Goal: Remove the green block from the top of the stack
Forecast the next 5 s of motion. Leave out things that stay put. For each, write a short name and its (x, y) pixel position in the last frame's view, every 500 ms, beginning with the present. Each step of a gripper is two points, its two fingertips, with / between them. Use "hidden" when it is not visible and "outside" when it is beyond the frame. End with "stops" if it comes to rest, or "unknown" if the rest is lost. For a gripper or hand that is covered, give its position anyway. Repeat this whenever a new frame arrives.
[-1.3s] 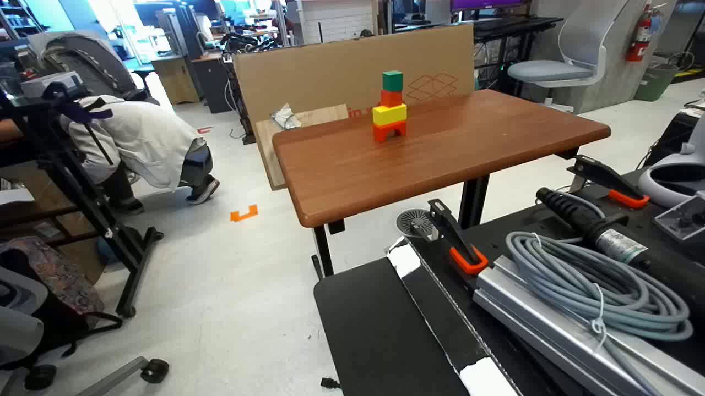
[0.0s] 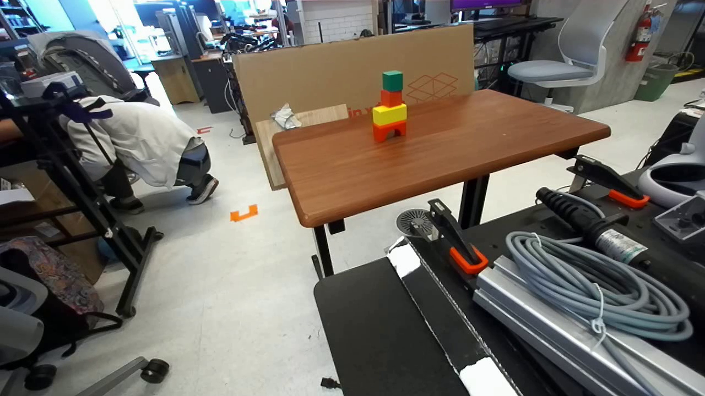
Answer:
gripper: outside outside outside outside (455, 3)/(411, 4) (429, 35)/(389, 39) (426, 61)/(384, 67) (421, 68)/(380, 76) (411, 78)/(384, 85) (404, 81)/(390, 85) (412, 84)/(397, 88)

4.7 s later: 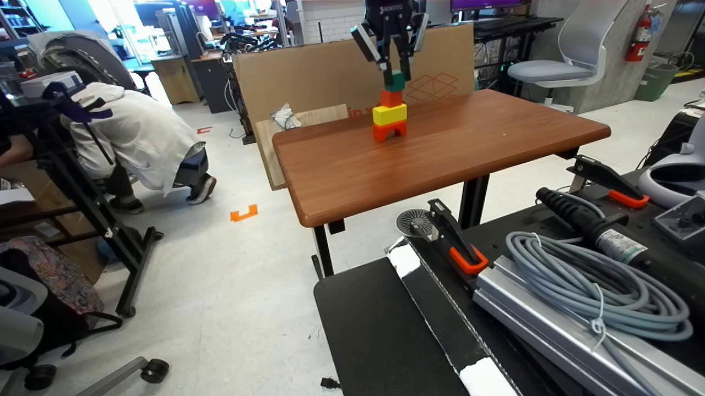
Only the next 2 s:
green block: (394, 81) (404, 88) (422, 116) (414, 135) (411, 145)
gripper: (406, 81)/(392, 85) (417, 87)/(402, 92) (436, 114)/(421, 120) (428, 134)/(415, 139) (423, 146)/(410, 151)

